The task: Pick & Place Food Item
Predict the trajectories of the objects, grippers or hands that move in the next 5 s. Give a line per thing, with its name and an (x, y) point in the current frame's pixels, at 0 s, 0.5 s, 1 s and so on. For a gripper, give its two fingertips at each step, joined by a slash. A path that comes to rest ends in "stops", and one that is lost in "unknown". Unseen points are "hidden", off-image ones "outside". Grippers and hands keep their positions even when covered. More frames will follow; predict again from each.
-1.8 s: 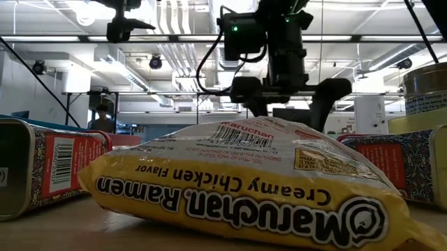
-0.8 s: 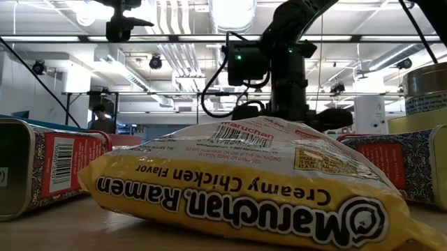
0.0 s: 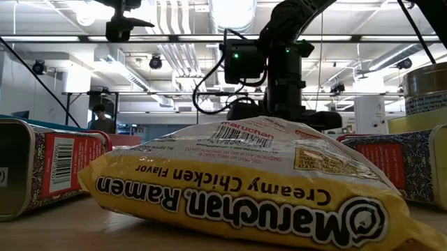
metal spoon: hidden (239, 104) (229, 40) (207, 16) (204, 5) (201, 5) (197, 3) (192, 2) (175, 8) (108, 41) (74, 74)
robot's left gripper: (154, 27)/outside (155, 30)/(161, 2) (161, 34)/(169, 7) (174, 11)/outside (190, 24)/outside (205, 25)/outside (209, 8)/(209, 7) (203, 6)/(203, 5) (172, 14)/(172, 13) (60, 49)/(60, 48) (7, 79)/(7, 79)
robot's right gripper: (281, 171)/(282, 171) (241, 106)/(241, 106) (217, 36)/(217, 37) outside outside outside outside outside outside/(209, 6) (206, 3)/(217, 26) (206, 3)/(217, 27)

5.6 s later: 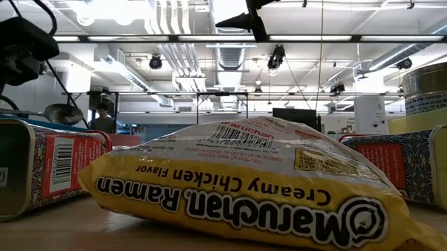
metal spoon: (43, 114) (42, 124) hidden hidden hidden hidden hidden hidden hidden hidden hidden
robot's left gripper: outside outside (3, 166)/(4, 165) outside/(3, 166) outside/(2, 164) outside/(12, 161) (41, 128)/(75, 104) (59, 92)/(87, 63) (106, 69)/(125, 41) (105, 72)/(123, 45) (105, 73)/(123, 45)
robot's right gripper: (205, 0)/(215, 25) (205, 1)/(215, 25) (205, 1)/(214, 26) (210, 19)/(222, 42) (210, 19)/(222, 42) (210, 19)/(222, 41) (232, 58)/(247, 74) (235, 95)/(251, 107) (228, 122)/(244, 128) (226, 137)/(242, 141) (231, 147)/(244, 150)

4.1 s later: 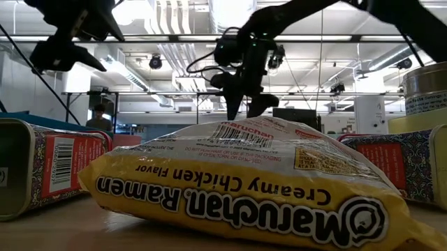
slim metal utensil: hidden hidden hidden hidden hidden hidden hidden hidden (205, 59) (197, 32) (189, 9)
robot's left gripper: (106, 71)/(124, 43) (105, 73)/(123, 45) (105, 72)/(123, 45) (105, 71)/(123, 43) (105, 71)/(123, 42) (105, 70)/(123, 41) (105, 70)/(123, 41) (105, 70)/(123, 42) (123, 67)/(141, 41) (154, 42)/(165, 15) (176, 33)/(184, 4)
robot's right gripper: (230, 123)/(246, 128) (224, 138)/(239, 142) (233, 148)/(244, 151) (232, 147)/(243, 150) (235, 157)/(251, 162) (244, 165)/(252, 165) (247, 165)/(247, 164) (239, 148)/(240, 149) (220, 91)/(221, 91) (195, 24)/(195, 25) (181, 3)/(181, 4)

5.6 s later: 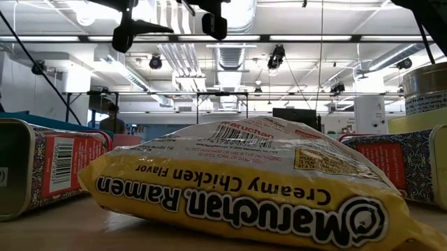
robot's left gripper: (174, 29)/outside (170, 31)/(177, 0) (174, 11)/outside (175, 11)/outside (176, 3)/outside outside outside outside (137, 26)/(138, 24) (90, 77)/(91, 75) (65, 120)/(67, 119)
robot's right gripper: outside outside (185, 2)/(185, 3) outside outside outside outside outside/(172, 5) outside/(189, 29) (209, 14)/(200, 38) (219, 43)/(209, 64)

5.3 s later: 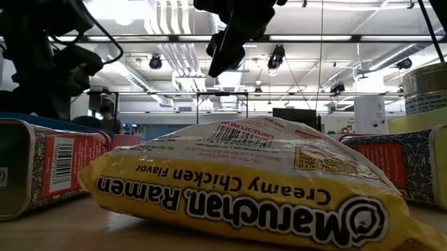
robot's left gripper: (63, 133)/(65, 132) (60, 151)/(62, 150) (62, 161)/(64, 160) (54, 168)/(63, 166) (53, 160)/(74, 152) (85, 127)/(101, 116) (102, 103)/(106, 92) (94, 97)/(94, 87) (101, 90)/(102, 80) (97, 96)/(97, 87) (96, 97)/(96, 87)
robot's right gripper: (224, 53)/(213, 74) (214, 50)/(205, 70) (207, 46)/(200, 67) (206, 49)/(198, 68) (220, 78)/(208, 92) (220, 82)/(210, 96) (202, 73)/(196, 88) (198, 86)/(204, 100) (210, 103)/(210, 113) (205, 121)/(203, 129) (209, 134)/(206, 138)

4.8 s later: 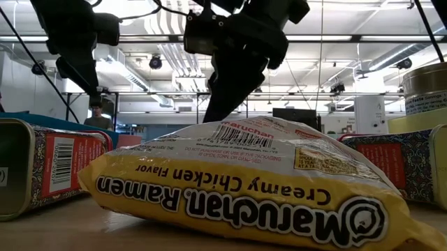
small brown spice jar: hidden hidden hidden hidden hidden (224, 116) (252, 90) (314, 64) (399, 64) hidden hidden
robot's right gripper: (206, 125)/(204, 131) (214, 137)/(210, 140) (221, 143)/(215, 146) (220, 144)/(215, 146) (219, 144)/(216, 145) (213, 118)/(217, 125) (237, 78)/(242, 88) (299, 35)/(305, 48) (397, 45)/(406, 58) outside outside

